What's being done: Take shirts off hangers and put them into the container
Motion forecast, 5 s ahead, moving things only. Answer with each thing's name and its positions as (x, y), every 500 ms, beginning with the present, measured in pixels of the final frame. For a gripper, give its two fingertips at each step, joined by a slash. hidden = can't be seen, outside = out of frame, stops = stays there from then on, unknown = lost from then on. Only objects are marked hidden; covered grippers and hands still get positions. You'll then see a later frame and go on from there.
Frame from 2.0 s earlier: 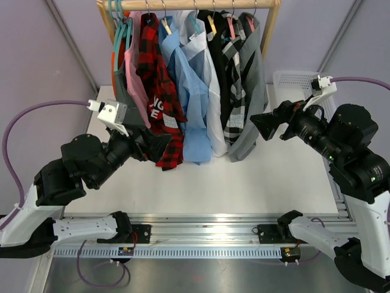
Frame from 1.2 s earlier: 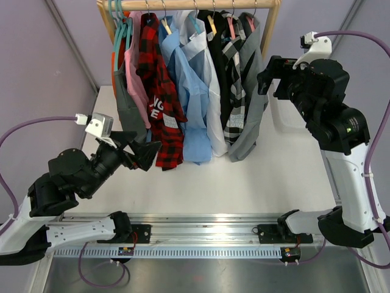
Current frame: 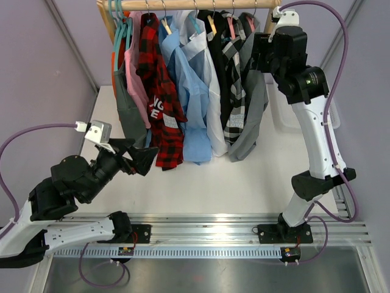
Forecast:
grey shirt: (250, 90) (255, 89) (269, 100) (283, 110) (283, 165) (275, 191) (275, 192) (273, 192) (255, 183) (238, 173) (237, 166)
pink hanger: (251, 39) (260, 40) (276, 54) (292, 68) (275, 124) (251, 152) (246, 151) (243, 150) (230, 135) (219, 121) (222, 115)
robot's left gripper: (136, 140)/(158, 148) (135, 142)/(157, 149) (136, 143)/(158, 149) (142, 139)/(164, 147) (175, 135)/(196, 146) (221, 131)/(239, 142) (234, 128)/(248, 141) (248, 132)/(258, 140) (249, 128)/(249, 128) (221, 101)/(221, 101) (235, 94)/(235, 94)
robot's right gripper: (254, 56)/(273, 57) (265, 58)/(267, 58) (266, 47)/(269, 47) (304, 79)/(307, 79) (287, 146)/(290, 146) (275, 164)/(277, 163) (269, 162)/(271, 161) (267, 163)/(269, 162) (263, 167)/(276, 159) (264, 172)/(281, 159) (264, 179)/(280, 166)

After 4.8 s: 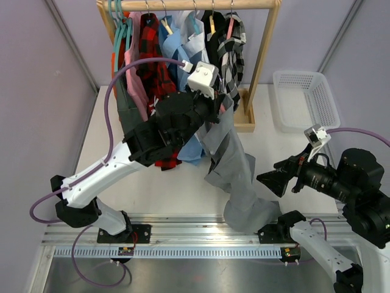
grey shirt: (235, 168) (241, 163) (245, 159) (251, 154) (254, 148) (239, 137) (238, 138) (241, 138) (251, 140) (246, 140) (238, 150)
pink hanger: (218, 115) (227, 116) (234, 117) (235, 112) (232, 106) (212, 95) (212, 97) (215, 99) (221, 104) (203, 114) (192, 134)
robot's left gripper: (222, 93)/(222, 93) (240, 96)/(240, 96) (239, 94)/(239, 94) (240, 90)/(240, 90) (228, 73)/(228, 73) (211, 68)/(211, 68) (214, 72)/(214, 72) (215, 73)/(215, 73) (215, 74)/(215, 74) (192, 76)/(192, 76) (169, 78)/(169, 78)
robot's right gripper: (258, 175)/(274, 164) (273, 181)/(290, 167) (268, 173)/(288, 165) (267, 172)/(268, 172) (287, 167)/(290, 166) (285, 172)/(295, 171) (261, 157)/(282, 153) (272, 156)/(272, 156) (312, 153)/(312, 153) (322, 150)/(322, 150) (311, 153)/(311, 153)

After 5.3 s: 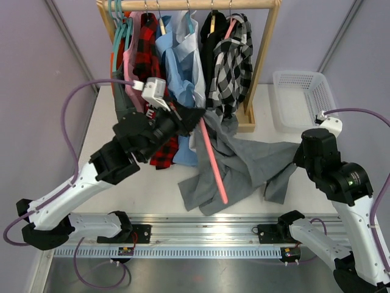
grey shirt: (239, 165) (250, 180) stops
pink hanger: (211, 153) (227, 183) (220, 174) (235, 175) (249, 168) (263, 157) (284, 133) (281, 116) (259, 88) (254, 52) (254, 46)
black and white checked shirt: (230, 73) (230, 79) (229, 82) (228, 79) (227, 81) (229, 84) (229, 88) stops
robot's left gripper: (204, 108)/(204, 108) (240, 146)/(240, 146) (220, 133)/(220, 133) (226, 133)/(226, 133) (242, 126)/(242, 126) (251, 124)/(251, 124) (206, 116)/(233, 126) (162, 122)/(189, 126) (159, 135)/(184, 139) (151, 140)/(175, 143) (147, 142)/(172, 145)
robot's right gripper: (301, 152)/(301, 152) (292, 154)/(292, 154) (281, 141)/(304, 144) (265, 158)/(281, 154) (258, 173)/(271, 169) (262, 173)/(264, 173) (284, 163)/(286, 163) (288, 150)/(290, 150) (265, 109)/(267, 109) (254, 68)/(257, 68) (254, 66)/(256, 66)

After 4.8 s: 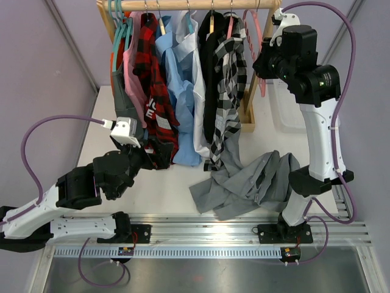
grey shirt: (250, 182) (250, 182) (250, 182) (246, 185) (237, 182) (263, 162) (289, 142) (306, 109) (314, 64) (313, 35) (310, 74)
pink hanger: (255, 45) (252, 47) (249, 49) (248, 49) (247, 49) (246, 49) stops
robot's left gripper: (148, 141)/(172, 144) (146, 144)/(170, 146) (147, 146)/(171, 148) (148, 151)/(172, 153) (145, 154)/(168, 156) (141, 156)/(164, 157) (143, 157)/(166, 158) (148, 156)/(171, 158) (145, 154)/(168, 157) stops
robot's right gripper: (256, 65)/(258, 65) (244, 73)/(267, 73) (264, 147)/(289, 151) (255, 170)/(277, 177) (229, 179)/(249, 186) (238, 177)/(238, 177) (296, 147)/(296, 147) (343, 91)/(343, 91) (329, 43)/(329, 43) (342, 0)/(342, 0) (320, 77)/(320, 77)

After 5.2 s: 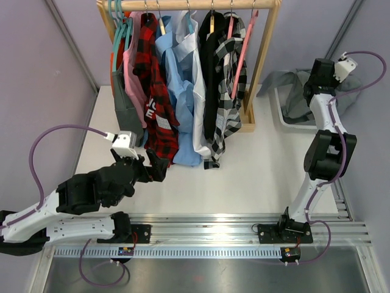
grey shirt: (310, 95) (336, 78) (337, 69) (316, 76) (304, 86) (305, 98) stops
robot's left gripper: (145, 158)/(168, 160) (150, 158)/(173, 161) (148, 158)/(171, 160) (145, 160)/(168, 161) (146, 161)/(168, 163) (147, 162)/(170, 164) (147, 161)/(169, 163) (143, 160)/(165, 162) (144, 158)/(165, 161) (140, 159)/(160, 162) (137, 162)/(156, 164)
robot's right gripper: (331, 89)/(331, 89) (369, 59)/(369, 59) (359, 54)/(359, 54) (328, 51)/(328, 51) (314, 87)/(314, 87) (306, 99)/(308, 101) (304, 76)/(320, 89) (284, 65)/(308, 72) (223, 112)/(245, 105) (213, 84)/(240, 81) (212, 79)/(234, 76)

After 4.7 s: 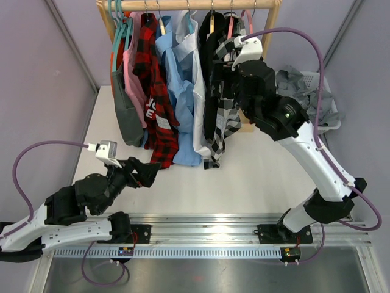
black and white checked shirt: (229, 90) (229, 90) (231, 92) (234, 92) (244, 99) (254, 145) (251, 162) (247, 178) (245, 186) (240, 177) (231, 163)
pink hanger: (229, 43) (229, 43) (233, 43) (236, 43) (248, 55) (250, 115) (244, 136) (237, 156) (234, 165) (228, 151) (214, 129)
robot's left gripper: (140, 160)/(159, 163) (135, 164)/(153, 165) (134, 164)/(152, 166) (137, 165)/(155, 166) (139, 164)/(158, 166) (150, 153)/(170, 157) (200, 135)/(223, 145) (224, 133)/(246, 145) (236, 137)/(237, 138) (229, 132)/(230, 133) (210, 92)/(212, 92)
robot's right gripper: (212, 78)/(238, 75) (216, 74)/(236, 72) (232, 71)/(234, 71) (237, 66)/(240, 65) (254, 77)/(258, 76) (265, 142)/(268, 141) (257, 172)/(259, 171) (255, 182)/(256, 181) (259, 183)/(260, 182) (250, 179)/(261, 170) (253, 176)/(260, 170)

